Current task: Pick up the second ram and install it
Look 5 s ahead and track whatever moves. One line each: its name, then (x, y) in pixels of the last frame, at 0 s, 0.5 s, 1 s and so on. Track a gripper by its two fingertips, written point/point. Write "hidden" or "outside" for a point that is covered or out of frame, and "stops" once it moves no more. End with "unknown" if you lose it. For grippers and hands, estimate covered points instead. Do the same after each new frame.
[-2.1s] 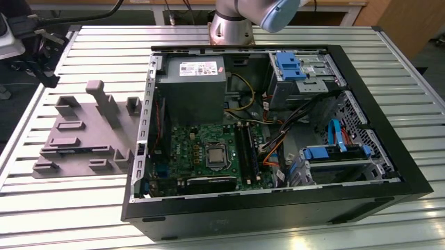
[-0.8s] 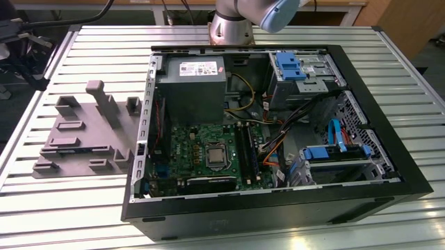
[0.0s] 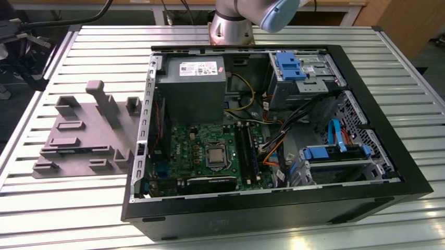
gripper: (45, 89)/(43, 89) (44, 89)/(43, 89) (45, 90)/(41, 89) (51, 90)/(35, 89) (56, 89)/(28, 88) (57, 89)/(26, 88) (57, 89)/(26, 88) (57, 89)/(25, 90) (58, 88)/(25, 91) stops

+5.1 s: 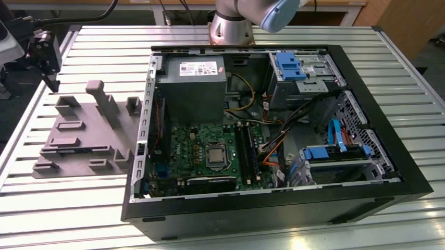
gripper: (57, 90)/(23, 94) (57, 91)/(23, 94) (54, 92)/(27, 95) (48, 93)/(35, 95) (42, 94)/(41, 94) (41, 94)/(41, 94) stops

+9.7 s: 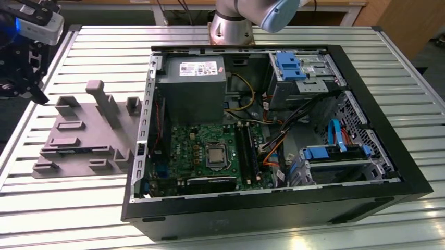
gripper: (43, 103)/(43, 104) (45, 105)/(45, 105) (48, 105)/(46, 107) (52, 103)/(45, 112) (54, 105)/(47, 115) (55, 107)/(50, 118) (56, 107)/(50, 118) (56, 108)/(51, 119) (55, 110)/(51, 121) (54, 114)/(50, 125) (56, 116)/(52, 128)

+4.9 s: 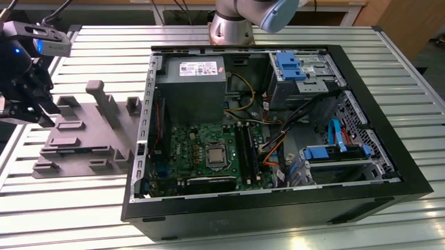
gripper: (56, 116)/(51, 127) (59, 117)/(53, 131) (61, 120)/(55, 134) (61, 120)/(55, 134) (61, 120)/(55, 134) (61, 121)/(55, 134) (62, 124)/(57, 138) (64, 128)/(58, 142) (65, 133)/(60, 147) (66, 137)/(62, 151) (67, 138)/(62, 151)

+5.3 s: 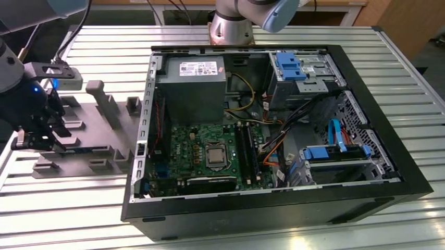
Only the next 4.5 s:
gripper: (67, 138)/(62, 152) (68, 140)/(63, 154) (70, 142)/(65, 156) (70, 145)/(66, 155) (71, 146)/(67, 156) (72, 147)/(68, 157) stops

